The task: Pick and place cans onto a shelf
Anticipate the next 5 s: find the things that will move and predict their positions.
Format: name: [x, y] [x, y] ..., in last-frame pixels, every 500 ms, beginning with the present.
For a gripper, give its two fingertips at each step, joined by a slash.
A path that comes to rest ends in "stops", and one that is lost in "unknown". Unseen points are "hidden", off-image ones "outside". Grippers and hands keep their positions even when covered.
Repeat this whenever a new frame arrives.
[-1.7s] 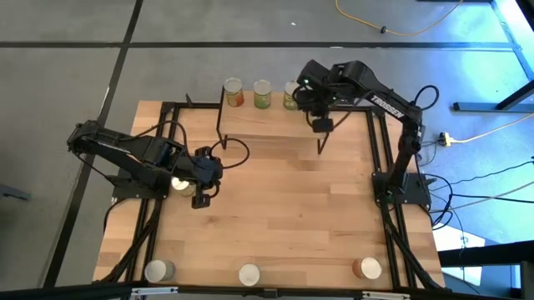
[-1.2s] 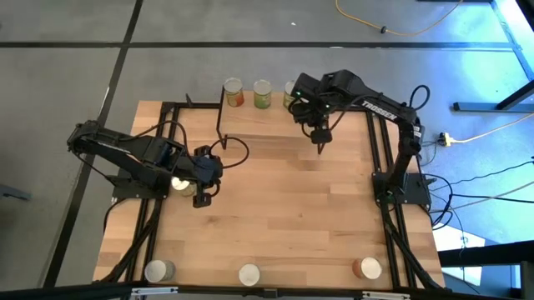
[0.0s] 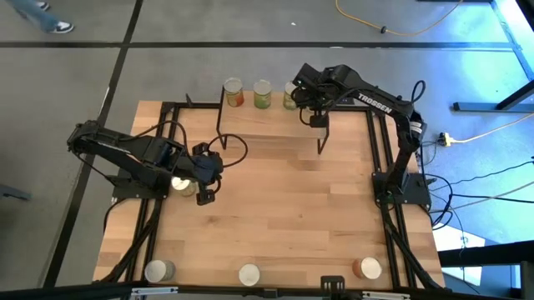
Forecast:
robot's left gripper: [222, 178]/[222, 178] [220, 178]/[220, 178] [212, 191]/[212, 191] [218, 204]/[219, 207] [242, 242]/[242, 245] [243, 262]/[243, 265] [246, 258]/[246, 261] [244, 265]/[245, 268] [246, 265]/[246, 268] [246, 263]/[247, 266] [247, 261]/[247, 261]
robot's right gripper: [313, 104]/[313, 104] [310, 108]/[310, 108] [307, 106]/[307, 106] [318, 121]/[318, 121] [335, 156]/[335, 156] stops

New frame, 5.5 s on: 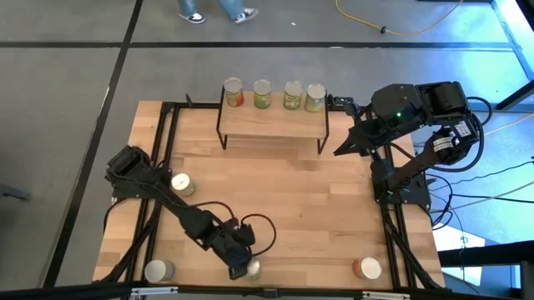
green labelled can: [249, 268] [251, 227] [253, 186] [251, 155] [243, 137] [236, 120] stops
robot's left gripper: [250, 253]/[250, 253] [255, 232]/[255, 232] [244, 180]/[244, 180] [244, 128]/[244, 128] [236, 105]/[236, 105] [232, 106]/[232, 106] [232, 105]/[232, 105] [229, 104]/[229, 105] [227, 107]/[229, 108] [221, 110]/[222, 111] [237, 134]/[237, 134]
robot's right gripper: [334, 156]/[334, 155] [334, 155]/[334, 155] [332, 144]/[332, 144] [332, 144]/[332, 144] [332, 144]/[332, 144] [332, 144]/[332, 144] [332, 144]/[332, 144] [332, 144]/[332, 144] [332, 143]/[332, 143] stops

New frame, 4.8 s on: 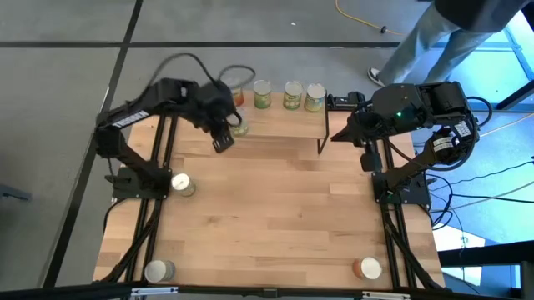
robot's left gripper: [230, 131]/[230, 132] [243, 133]/[243, 133] [242, 123]/[242, 123] [240, 130]/[240, 130] [219, 158]/[219, 158] [185, 176]/[185, 176] [180, 181]/[182, 182] [186, 183]/[188, 184] stops

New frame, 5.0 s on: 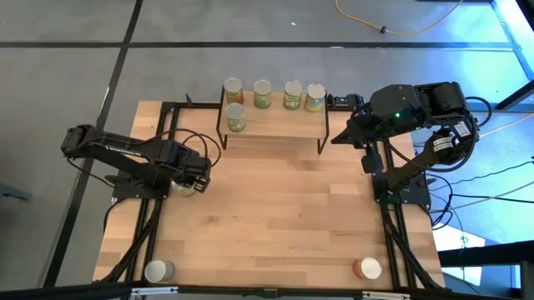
green labelled can: [183, 185] [183, 185] [183, 185] [183, 185] hidden hidden hidden hidden [247, 193] stops
robot's left gripper: [188, 182]/[190, 183] [188, 181]/[191, 182] [188, 184]/[190, 185] [188, 186]/[188, 186] [207, 187]/[207, 187] [241, 186]/[241, 186] [248, 193]/[248, 193] [248, 197]/[249, 198] [254, 193]/[255, 194] [255, 171]/[256, 173] [232, 159]/[232, 161]
robot's right gripper: [331, 143]/[331, 143] [331, 143]/[331, 143] [331, 144]/[331, 143] [331, 143]/[331, 143] [331, 143]/[331, 143] [331, 143]/[331, 143] [331, 144]/[331, 144] [331, 144]/[331, 144] [331, 144]/[331, 144] [328, 146]/[328, 146] [301, 170]/[301, 170]

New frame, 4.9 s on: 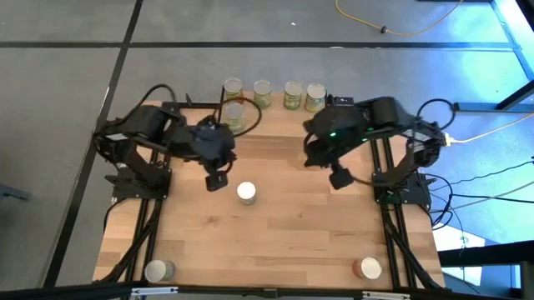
robot's left gripper: [235, 158]/[236, 160] [213, 161]/[213, 164] [207, 177]/[207, 179] [206, 186]/[206, 188] stops
robot's right gripper: [306, 166]/[306, 166] [289, 180]/[289, 180] [274, 192]/[272, 188] [261, 201]/[258, 198] [254, 198]/[250, 196] [253, 200]/[250, 198] [252, 196]/[248, 194] [254, 197]/[251, 194] [252, 196]/[249, 194] [253, 197]/[250, 195] [249, 194]/[249, 194]

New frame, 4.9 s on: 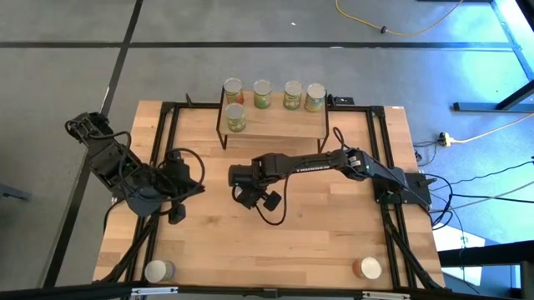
robot's right gripper: [249, 195]/[249, 194] [250, 193]/[250, 193] [259, 185]/[259, 185] [270, 169]/[270, 169] [270, 143]/[270, 143] [269, 123]/[269, 123] [269, 123]/[269, 123] [266, 121]/[266, 120] [265, 120]/[265, 120] [264, 120]/[263, 118] [260, 128]/[259, 125]

